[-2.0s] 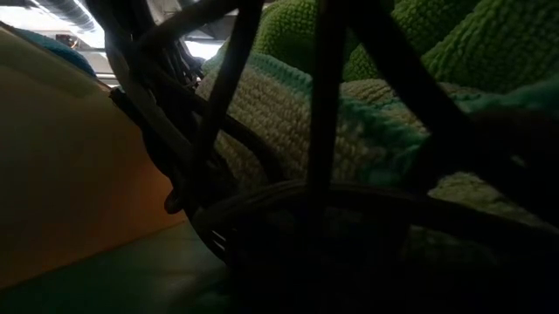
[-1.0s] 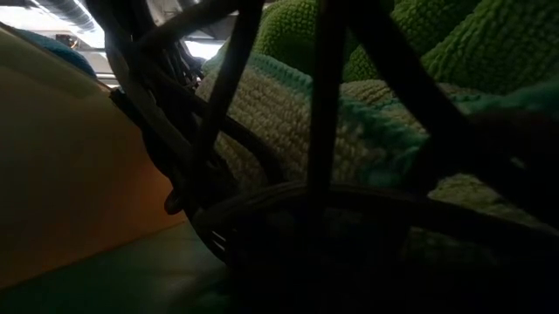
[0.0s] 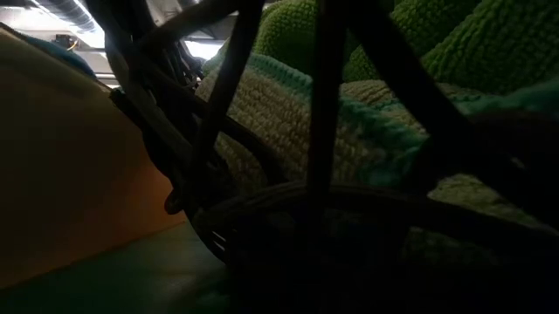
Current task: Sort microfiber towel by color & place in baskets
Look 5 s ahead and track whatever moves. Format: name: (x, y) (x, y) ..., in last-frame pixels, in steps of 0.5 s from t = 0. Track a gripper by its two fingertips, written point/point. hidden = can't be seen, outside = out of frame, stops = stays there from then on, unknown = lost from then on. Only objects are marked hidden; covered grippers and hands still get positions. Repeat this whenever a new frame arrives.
blue microfiber towel: (48, 54) (48, 54) hidden hidden hidden (44, 44) stops
light blue microfiber towel: hidden (77, 28) (82, 42) (86, 57) (91, 72) (106, 78) (112, 80) stops

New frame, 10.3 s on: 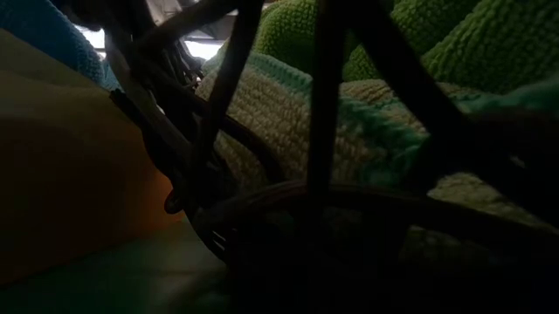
green microfiber towel: hidden hidden hidden hidden (140, 38) (199, 33) (207, 33) (210, 31) hidden hidden hidden
black robot gripper: outside outside outside (92, 44)/(103, 45) (129, 17)/(141, 18) (179, 4)/(192, 4) outside outside outside outside outside

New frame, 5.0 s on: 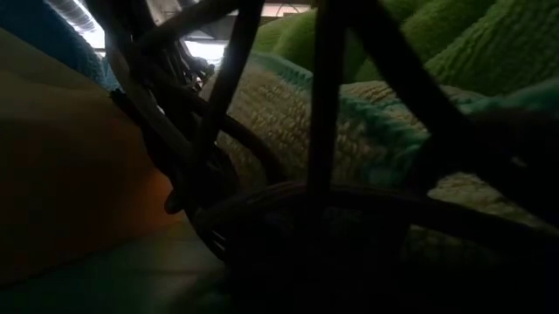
green microfiber towel: hidden (412, 17) (403, 18) (390, 19) (384, 19) stops
dark wicker basket: (358, 148) (344, 152) stops
black robot gripper: outside outside outside outside outside outside (109, 57)/(144, 57) (128, 68)/(162, 67) (158, 88)/(193, 85) (169, 100)/(201, 97) (166, 108)/(194, 106)

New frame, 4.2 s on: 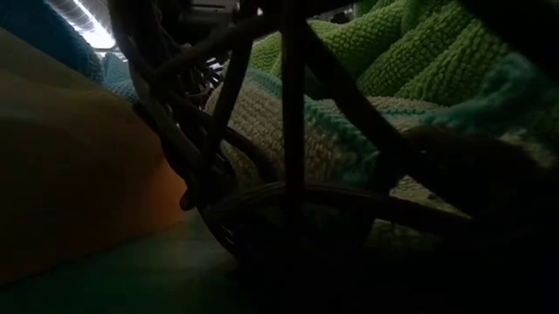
pink microfiber towel: hidden hidden hidden hidden (173, 115) (197, 62) (299, 27) hidden hidden hidden hidden
black robot gripper: (170, 96)/(205, 92) (167, 103)/(198, 100) (165, 110)/(191, 109) (162, 118)/(183, 118) (164, 98)/(178, 98) (195, 34)/(204, 36) outside outside outside outside outside

